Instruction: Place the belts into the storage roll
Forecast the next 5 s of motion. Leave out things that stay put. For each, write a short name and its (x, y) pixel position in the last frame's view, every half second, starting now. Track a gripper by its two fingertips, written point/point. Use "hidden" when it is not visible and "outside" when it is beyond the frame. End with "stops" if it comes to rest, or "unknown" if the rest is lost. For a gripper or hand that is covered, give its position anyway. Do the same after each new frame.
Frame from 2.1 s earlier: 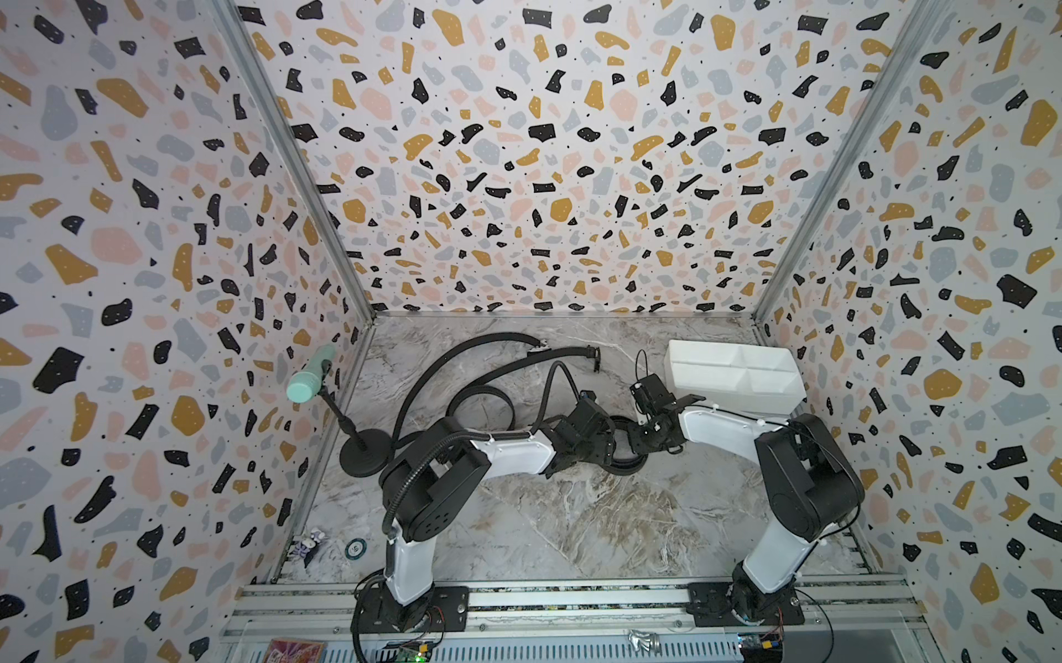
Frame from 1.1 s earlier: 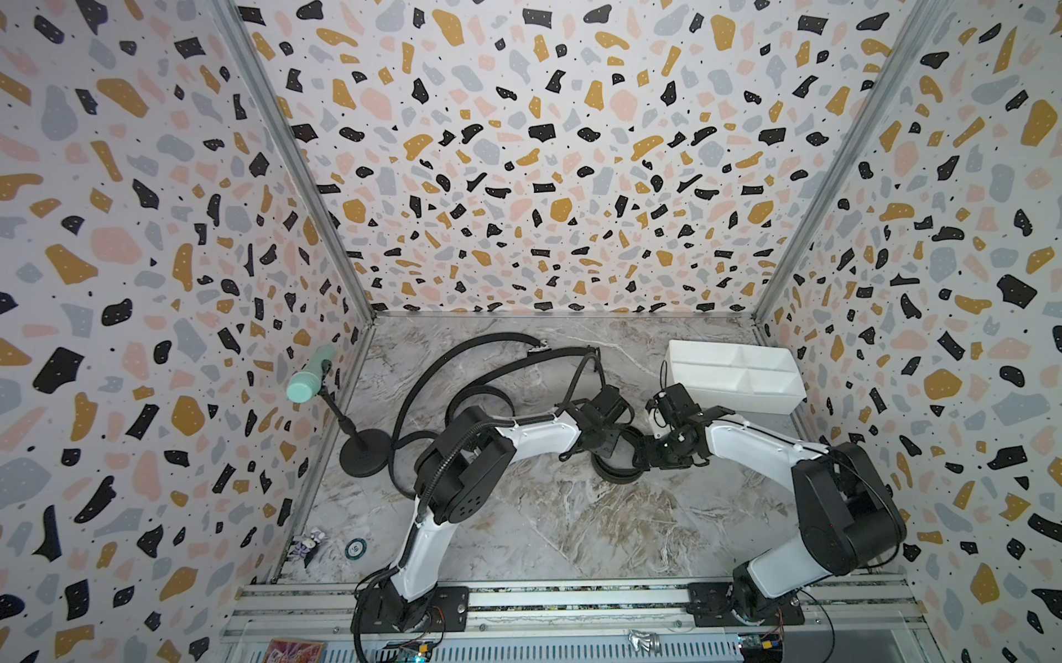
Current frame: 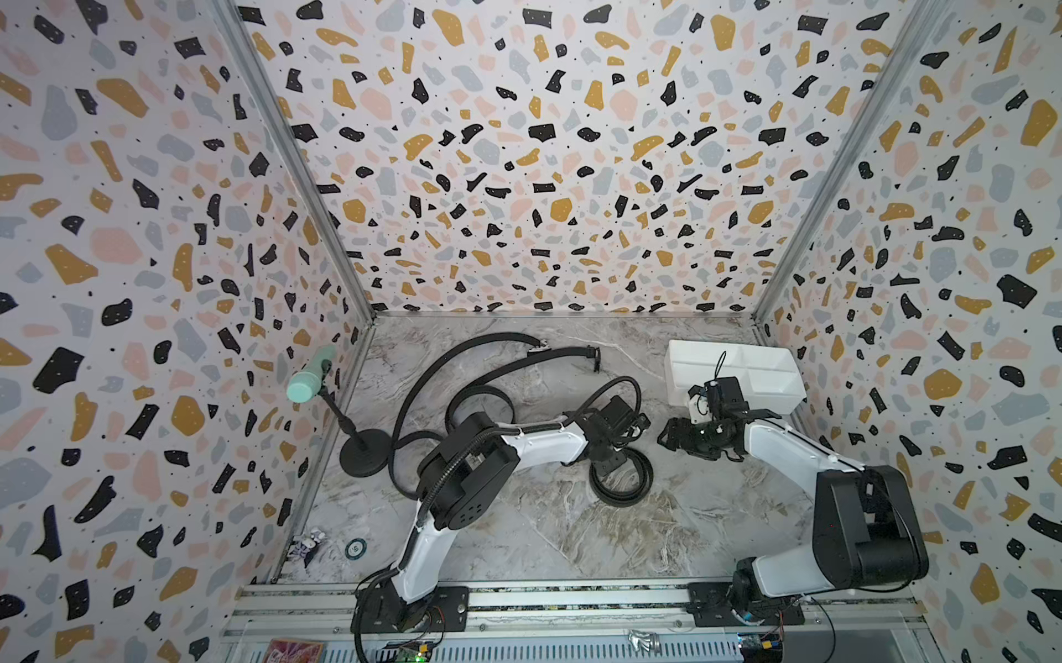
black belt: (621, 476) (619, 474) (621, 476) (619, 475) (613, 472) (608, 469) (604, 467) (604, 467) (601, 467) (595, 460) (616, 427)
left gripper: (614, 464)/(626, 456) (609, 462)/(621, 454) (611, 464)/(623, 456) (609, 463)/(621, 455) (610, 460)/(621, 452) (610, 458)/(622, 449) (605, 457)/(616, 447) (575, 462)/(584, 443) (561, 464)/(569, 441) (556, 464)/(564, 441) (551, 460)/(560, 435)
right gripper: (659, 434)/(662, 446) (655, 444)/(659, 456) (648, 420)/(652, 433) (633, 398)/(637, 413) (637, 410)/(640, 425) (640, 422)/(643, 436) (637, 426)/(641, 440) (617, 433)/(626, 444) (604, 440)/(616, 450) (609, 441)/(620, 449) (628, 420)/(637, 429)

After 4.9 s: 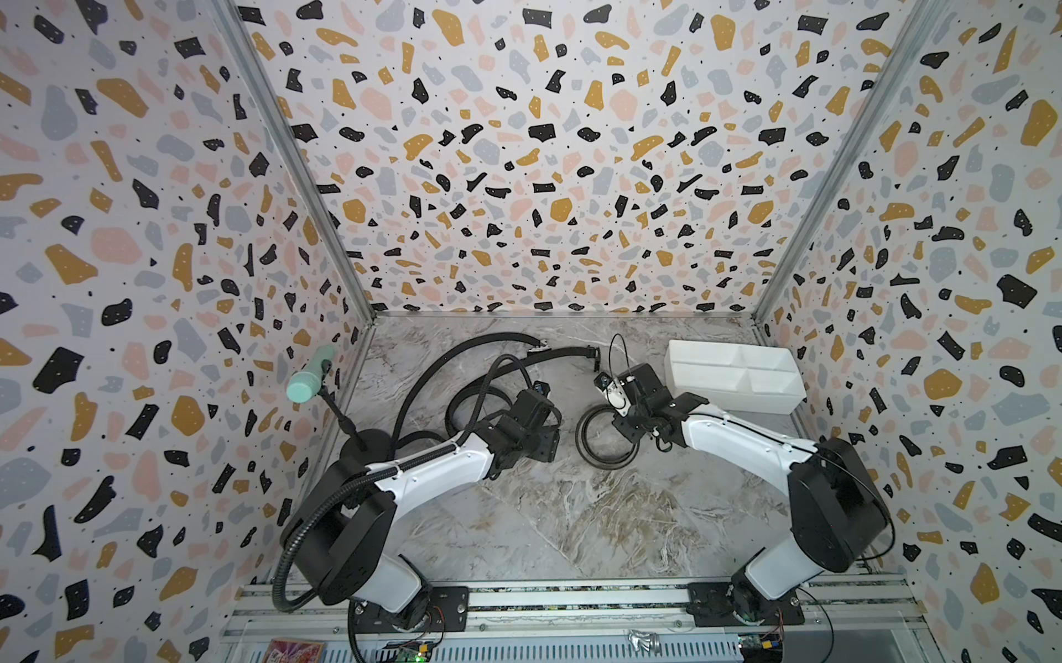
black belt: (607, 436) (674, 368) (717, 341) (717, 338) (708, 345) (700, 350) stops
black belt: (511, 391) (511, 391) (511, 391) (511, 391) (511, 391) (511, 391) (511, 391) (511, 391) (514, 394) (522, 401) (543, 418)
left gripper: (551, 461)/(559, 436) (554, 456)/(563, 433) (559, 457)/(568, 434) (564, 449)/(573, 426) (565, 448)/(573, 425) (564, 447)/(572, 423) (555, 442)/(561, 418) (546, 438)/(550, 413) (550, 439)/(553, 415) (561, 444)/(565, 420) (572, 440)/(577, 414)
right gripper: (617, 426)/(627, 436) (694, 378)/(699, 388) (735, 358)/(740, 366) (735, 355)/(742, 363) (726, 358)/(732, 367) (715, 363)/(722, 372) (700, 370)/(705, 383) (685, 377)/(689, 393) (666, 394)/(670, 414) (641, 413)/(646, 436) (603, 416)/(607, 435)

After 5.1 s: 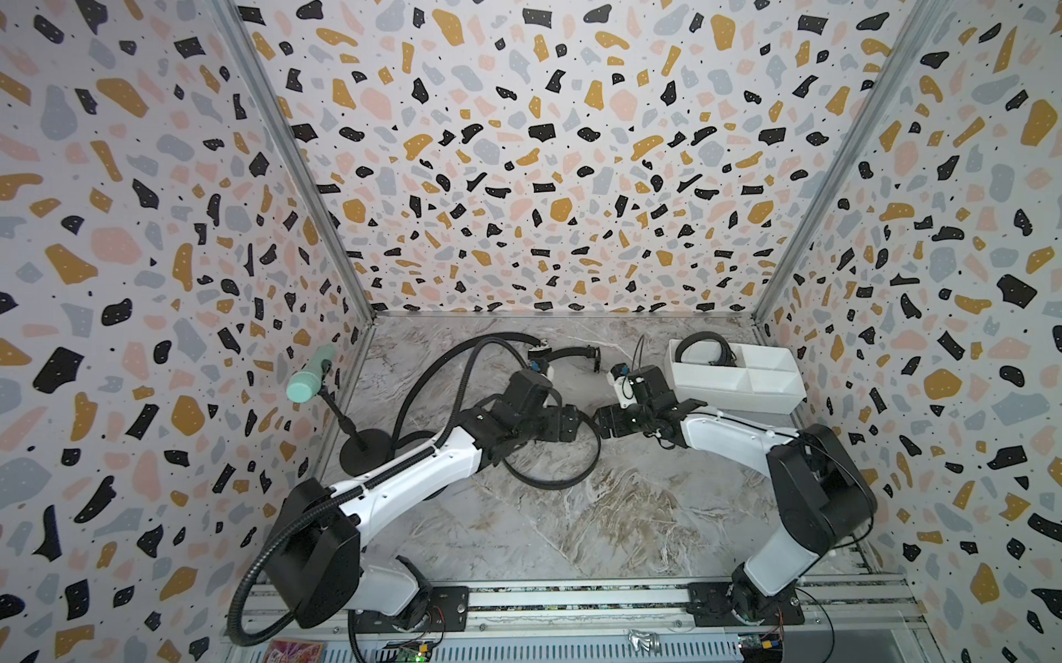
black belt: (548, 421) (551, 425) (562, 438) (578, 456) (578, 464) (574, 470) (570, 476) (569, 484) stops
left gripper: (574, 439)/(579, 413) (525, 424)/(533, 408) (541, 421)/(552, 411) (577, 427)/(587, 417) (577, 442)/(587, 431) (569, 459)/(579, 449) (561, 477)/(571, 466) (561, 482)/(572, 470) (563, 484)/(575, 472) (566, 494)/(577, 481) (569, 494)/(581, 482)
right gripper: (596, 416)/(599, 434) (593, 435)/(601, 448) (599, 459)/(608, 471) (596, 483)/(606, 496) (588, 462)/(596, 476) (578, 431)/(585, 445) (568, 399)/(573, 414) (577, 400)/(582, 414) stops

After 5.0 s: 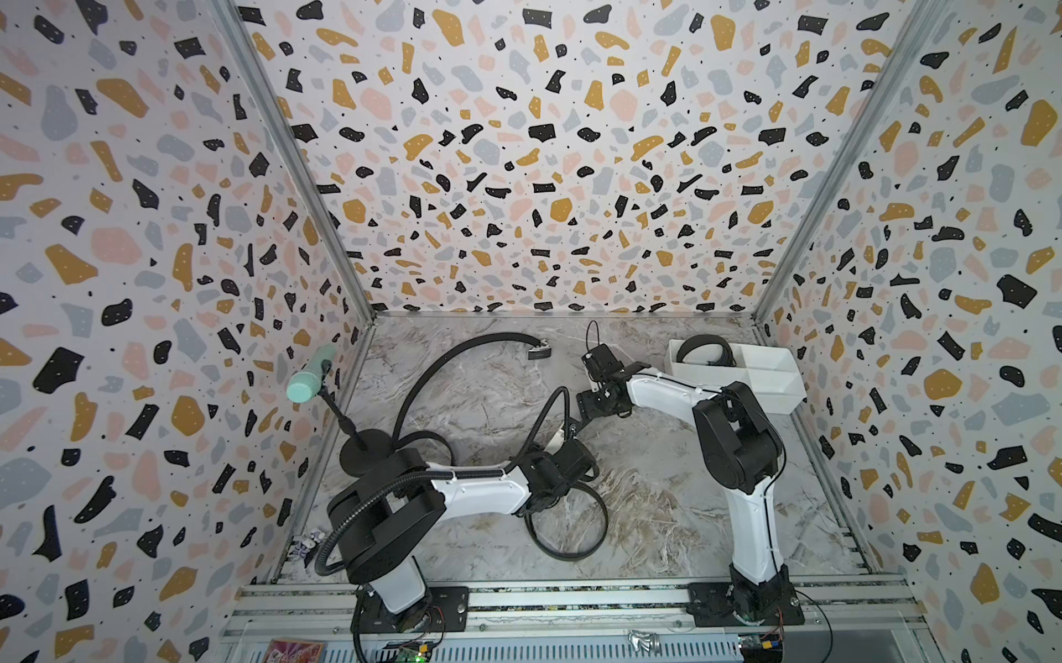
black belt: (569, 491) (568, 491) (568, 491) (563, 470) (563, 451) (585, 435) (604, 422) (587, 427) (578, 433) (580, 439) (578, 443)
left gripper: (569, 494)/(581, 482) (568, 495)/(579, 484) (568, 497)/(578, 485) (555, 475)/(565, 466) (547, 453)/(557, 445) (552, 436)/(562, 428) (556, 424)/(566, 415) (556, 422)/(566, 414) (559, 420)/(569, 412) (566, 416)/(576, 409) (572, 419)/(582, 411)
right gripper: (581, 403)/(586, 416) (583, 403)/(588, 417) (585, 403)/(590, 418) (604, 435)/(610, 450) (612, 461)/(618, 477) (619, 445)/(624, 461) (630, 428)/(636, 442) (599, 457)/(607, 469) (587, 468)/(595, 479) (601, 452)/(610, 464) (606, 428)/(613, 440)

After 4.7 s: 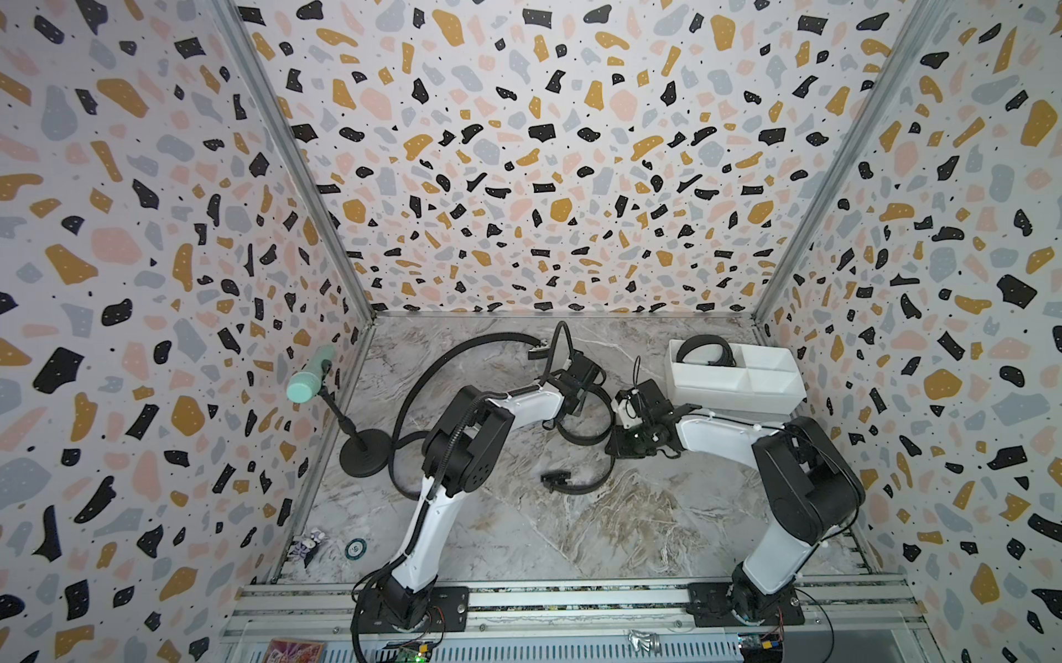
black belt: (581, 441) (576, 445) (573, 448) (572, 450) (571, 446) (575, 440) (578, 436) (579, 439) (597, 448) (597, 464) (598, 468)
left gripper: (569, 414)/(579, 408) (575, 423)/(585, 413) (581, 441)/(591, 429) (587, 488)/(599, 476) (576, 487)/(586, 477) (556, 478)/(566, 468) (542, 470)/(552, 461) (539, 460)/(549, 451) (558, 428)/(568, 419) (561, 443)/(573, 433) (569, 461)/(580, 451)
right gripper: (607, 446)/(616, 457) (605, 416)/(611, 429) (602, 395)/(608, 408) (602, 406)/(612, 416) (603, 413)/(613, 423) (614, 416)/(626, 424) (628, 417)/(640, 423) (634, 428)/(645, 434) (624, 459)/(636, 466) (611, 471)/(622, 477) (612, 472)/(623, 477)

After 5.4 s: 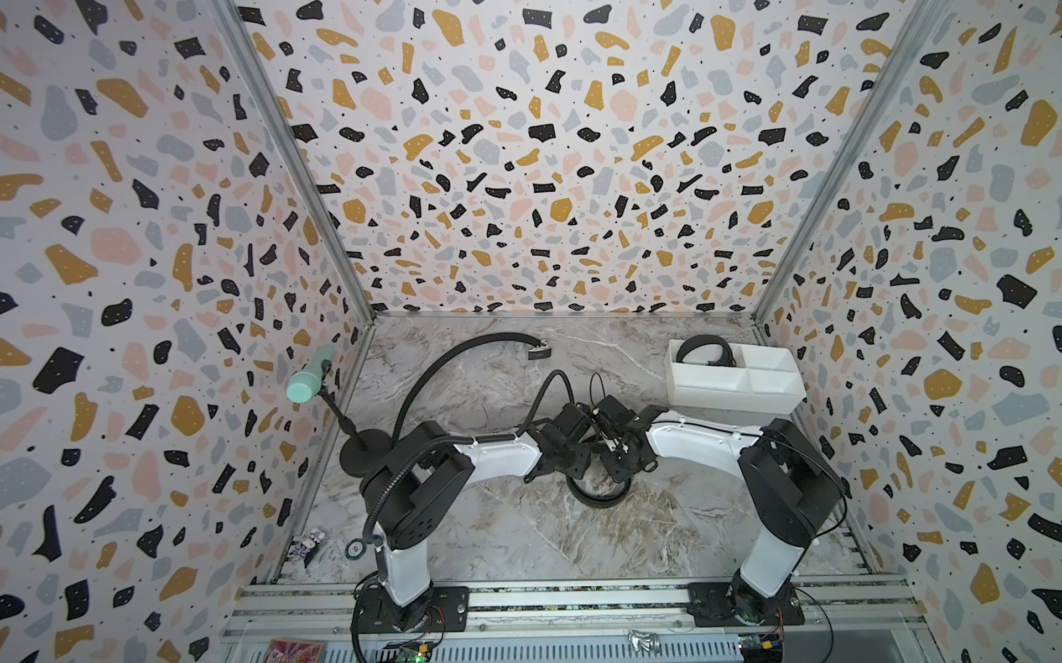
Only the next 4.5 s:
black belt: (599, 471) (595, 472) (592, 472) (592, 468) (592, 466) (592, 465) (592, 463) (590, 457) stops
right gripper: (612, 472)/(624, 477) (615, 454)/(625, 464) (619, 441)/(628, 456) (630, 450)/(637, 466) (632, 440)/(638, 456) (626, 432)/(631, 447) (634, 434)/(639, 450) (643, 432)/(649, 448) (646, 429)/(652, 444) (623, 417)/(628, 432)

